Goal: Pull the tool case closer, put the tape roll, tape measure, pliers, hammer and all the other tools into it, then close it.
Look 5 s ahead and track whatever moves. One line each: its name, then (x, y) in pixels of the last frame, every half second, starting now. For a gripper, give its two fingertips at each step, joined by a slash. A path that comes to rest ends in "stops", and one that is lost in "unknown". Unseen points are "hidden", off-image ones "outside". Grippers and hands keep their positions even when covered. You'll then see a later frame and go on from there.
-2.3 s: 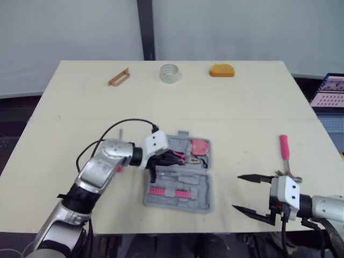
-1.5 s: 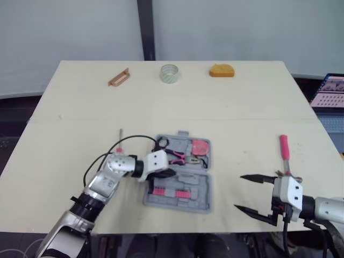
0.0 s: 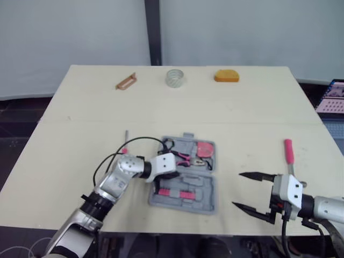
pink-handled claw hammer: (291, 164) (288, 166) (289, 166) (284, 162) (285, 159) (283, 158) stops
pink-handled screwdriver: (125, 153) (124, 156) (125, 157) (120, 156) (119, 155) (117, 155) stops
left gripper: (180, 173)/(180, 175) (178, 176)/(178, 178) (182, 185)/(182, 187) (176, 184)/(176, 186) (156, 164)/(159, 175) (128, 172)/(135, 198) (140, 175)/(144, 209) (148, 169)/(151, 203) (148, 167)/(152, 199) (147, 169)/(152, 200) (146, 169)/(151, 200)
right gripper: (239, 174)/(232, 202) (239, 174)/(232, 202) (239, 173)/(232, 201) (238, 171)/(231, 199) (234, 172)/(227, 200) (231, 178)/(224, 206) (237, 174)/(226, 198) (264, 158)/(258, 171) (280, 153)/(281, 157) (277, 160)/(280, 166) (277, 163)/(280, 169)

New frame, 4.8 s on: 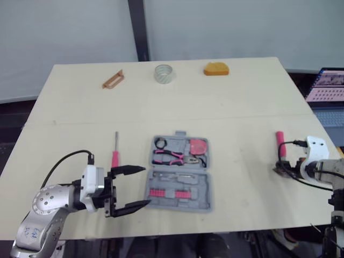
pink-handled claw hammer: (283, 155) (283, 155) (289, 157) (285, 156) (244, 152) (209, 169) (191, 182) (182, 184) (176, 184) (170, 185) (171, 185)
pink-handled screwdriver: (116, 154) (116, 154) (116, 154) (114, 155) (114, 154) (111, 155) (108, 156) (104, 158) stops
left gripper: (146, 169)/(152, 200) (146, 169)/(151, 200) (146, 169)/(151, 200) (141, 167)/(146, 199) (126, 166)/(131, 195) (120, 174)/(121, 205) (114, 178)/(116, 209) (113, 178)/(115, 209) stops
right gripper: (277, 163)/(280, 170) (278, 163)/(280, 169) (286, 162)/(287, 167) (284, 163)/(286, 168) (254, 160)/(254, 165) (226, 170)/(225, 176) (210, 179)/(209, 185) (199, 181)/(198, 186) (192, 181)/(191, 186) (185, 181)/(185, 187) (186, 182)/(185, 187)

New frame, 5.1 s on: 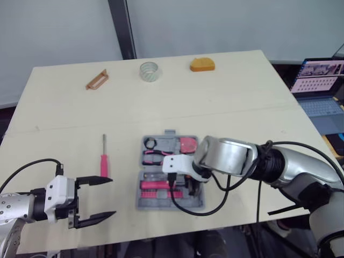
left gripper: (113, 180)/(117, 211) (113, 180)/(117, 211) (114, 176)/(118, 207) (115, 173)/(119, 203) (114, 175)/(118, 204) (113, 176)/(117, 206) (113, 177)/(118, 206) stops
right gripper: (186, 182)/(185, 188) (184, 181)/(183, 188) (179, 180)/(178, 185) (172, 179)/(172, 182) (170, 180)/(170, 183) (169, 181)/(169, 184) stops

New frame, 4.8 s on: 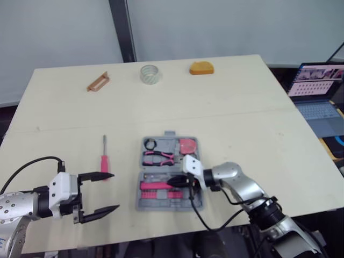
pink-handled screwdriver: (104, 159) (106, 160) (107, 161) (107, 162) (109, 163) (106, 161) (105, 159) (110, 157) stops
left gripper: (115, 175)/(120, 205) (115, 175)/(120, 205) (115, 175)/(120, 205) (113, 175)/(118, 204) (113, 175)/(119, 204) (120, 171)/(125, 201) (107, 195)/(114, 224) (96, 178)/(112, 198) (84, 169)/(107, 175) (86, 156)/(108, 156) (94, 159)/(117, 160)
right gripper: (167, 182)/(167, 184) (167, 182)/(167, 184) (167, 183)/(167, 185) (167, 183)/(167, 185) (169, 184)/(169, 186) (172, 174)/(172, 176) (217, 199)/(217, 213) (220, 182)/(217, 210) (226, 185)/(221, 215) (225, 178)/(220, 207) (225, 176)/(220, 205)

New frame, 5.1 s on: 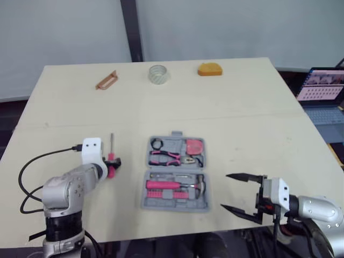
pink-handled screwdriver: (111, 156) (112, 156) (112, 156) (109, 154) (117, 159) (148, 177) (165, 194) (171, 199) (174, 201) (176, 203) (178, 204)
left gripper: (96, 160)/(119, 161) (98, 159)/(121, 159) (102, 160)/(120, 160) (103, 162)/(112, 163) (110, 164)/(117, 167) (139, 174)/(142, 183) (157, 189)/(158, 199) (164, 195)/(165, 205) (167, 197)/(168, 206) (170, 198)/(170, 208) (173, 198)/(173, 207)
right gripper: (225, 175)/(220, 204) (226, 175)/(220, 203) (226, 173)/(219, 201) (225, 170)/(217, 197) (225, 169)/(217, 196) (227, 172)/(220, 200) (230, 180)/(227, 210) (229, 184)/(227, 215) (231, 184)/(228, 215) (233, 183)/(230, 214) (235, 184)/(230, 215)

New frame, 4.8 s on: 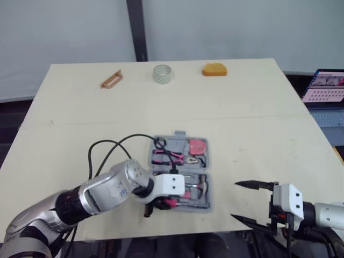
left gripper: (172, 198)/(171, 207) (175, 198)/(174, 207) (174, 196)/(173, 208) (175, 190)/(175, 213) (172, 189)/(173, 196) (173, 195)/(173, 198) (174, 199)/(174, 202) (174, 200)/(174, 202) (168, 193)/(168, 196) (136, 183)/(140, 190) (116, 174)/(123, 184)
right gripper: (234, 183)/(230, 214) (235, 185)/(230, 216) (235, 185)/(230, 216) (235, 183)/(231, 214) (234, 181)/(229, 211) (234, 179)/(230, 209) (235, 179)/(230, 208) (235, 178)/(230, 208) (236, 176)/(230, 205) (230, 174)/(221, 199) (228, 174)/(220, 189)

